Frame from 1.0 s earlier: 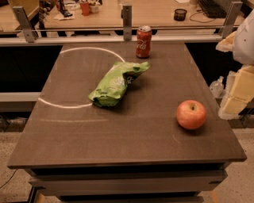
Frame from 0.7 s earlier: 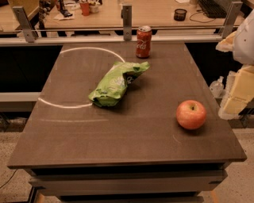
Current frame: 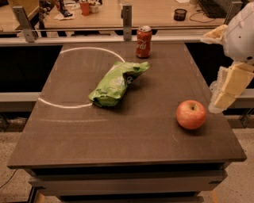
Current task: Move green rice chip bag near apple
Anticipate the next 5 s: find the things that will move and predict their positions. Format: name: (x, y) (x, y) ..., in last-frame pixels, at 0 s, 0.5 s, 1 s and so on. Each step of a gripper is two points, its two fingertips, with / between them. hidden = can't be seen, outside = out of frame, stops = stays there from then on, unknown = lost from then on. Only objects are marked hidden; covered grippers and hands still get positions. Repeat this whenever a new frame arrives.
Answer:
robot gripper: (201, 40)/(212, 111) (173, 36)/(196, 107) (149, 40)/(181, 107) (137, 36)/(169, 101) (128, 35)/(161, 98) (120, 36)/(155, 96) (112, 38)/(148, 94) (105, 46)/(144, 96) (101, 50)/(141, 96) (104, 63)/(130, 92) (107, 70)/(125, 86)

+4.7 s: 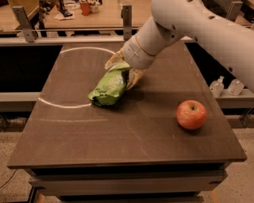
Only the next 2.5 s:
green rice chip bag: (116, 82) (114, 81) (123, 80) (137, 78) (152, 82) (168, 89)
robot gripper: (106, 68)/(127, 89) (107, 70)/(124, 85) (117, 70)/(132, 82) (131, 68)/(147, 79) (146, 72)/(162, 82) (162, 77)/(178, 89)

